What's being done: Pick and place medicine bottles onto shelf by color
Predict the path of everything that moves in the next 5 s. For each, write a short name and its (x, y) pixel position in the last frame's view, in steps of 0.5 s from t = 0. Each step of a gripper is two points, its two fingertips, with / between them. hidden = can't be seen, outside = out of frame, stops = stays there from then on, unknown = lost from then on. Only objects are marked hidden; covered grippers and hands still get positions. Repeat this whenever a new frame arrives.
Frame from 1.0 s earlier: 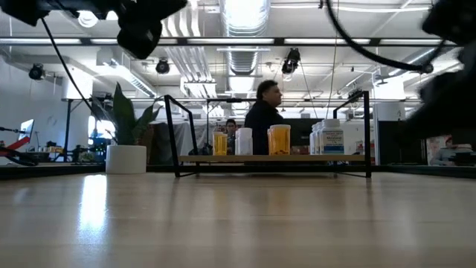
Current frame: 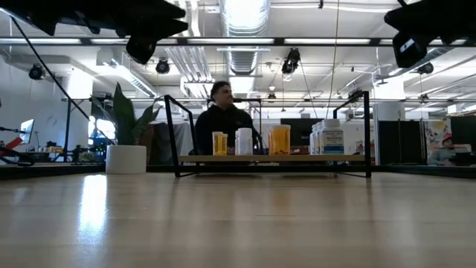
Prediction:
robot's left gripper: (188, 22)/(186, 10) (170, 44)/(170, 44) (140, 65)/(140, 65) (127, 57)/(127, 57) (120, 70)/(120, 70) (120, 79)/(120, 79) (120, 78)/(120, 78) (121, 85)/(121, 85) (122, 92)/(122, 92) (119, 68)/(119, 68) (122, 64)/(122, 64)
robot's right gripper: (389, 21)/(389, 21) (400, 47)/(400, 47) (398, 56)/(398, 56) (397, 60)/(397, 60) (391, 65)/(391, 65) (380, 77)/(380, 77) (375, 83)/(375, 83) (370, 93)/(370, 93) (370, 93)/(370, 93) (371, 87)/(371, 87) (381, 80)/(381, 80)

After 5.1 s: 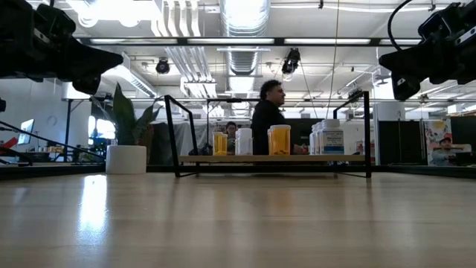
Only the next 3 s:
robot's right gripper: (381, 80)/(381, 80) (380, 84)/(380, 84) (380, 84)/(380, 84) (380, 84)/(380, 84) (383, 87)/(383, 87) stops

